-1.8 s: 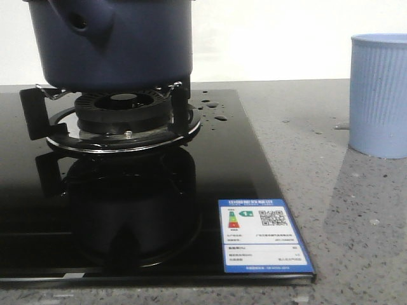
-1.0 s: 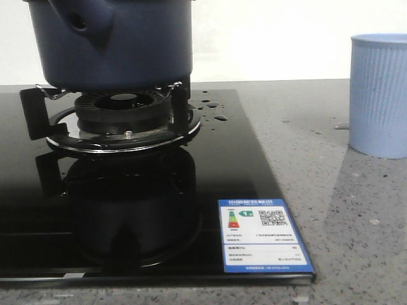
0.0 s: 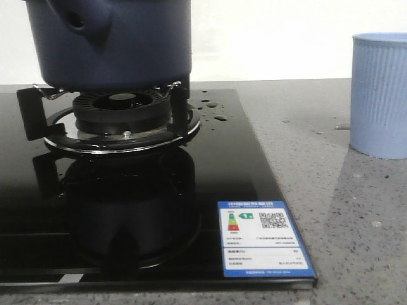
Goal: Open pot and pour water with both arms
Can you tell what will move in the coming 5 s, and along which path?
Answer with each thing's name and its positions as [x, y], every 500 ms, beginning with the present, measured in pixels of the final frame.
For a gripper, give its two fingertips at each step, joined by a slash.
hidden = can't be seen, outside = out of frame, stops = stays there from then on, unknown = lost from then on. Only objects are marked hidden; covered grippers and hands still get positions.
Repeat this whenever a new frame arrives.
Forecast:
light blue ribbed cup: [387, 95] [387, 95] [387, 95] [387, 95] [387, 95] [387, 95] [387, 95] [383, 93] [376, 89] [376, 86] [374, 85]
right black gripper: outside outside outside outside outside outside outside outside [361, 65]/[406, 63] [358, 55]/[406, 56] [350, 52]/[406, 55]

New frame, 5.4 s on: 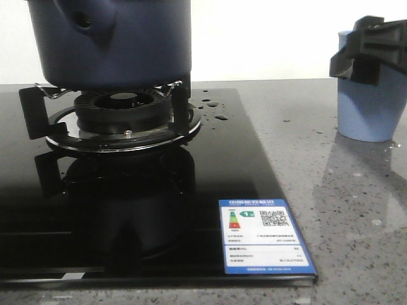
light blue ribbed cup: [372, 86] [367, 69] [356, 27] hidden hidden hidden hidden hidden hidden hidden [402, 85]
right black gripper: [331, 67]/[406, 66] [317, 50]/[401, 49] [312, 4]/[397, 3] outside outside outside outside outside outside outside [359, 68]/[406, 58]

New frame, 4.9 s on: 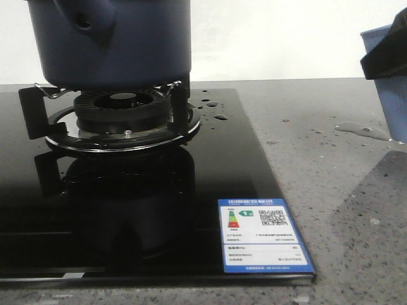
light blue ribbed cup: [404, 81] [398, 94] stops
right black gripper: [363, 69]/[406, 56] [351, 66]/[406, 62] outside outside outside outside outside outside outside outside outside

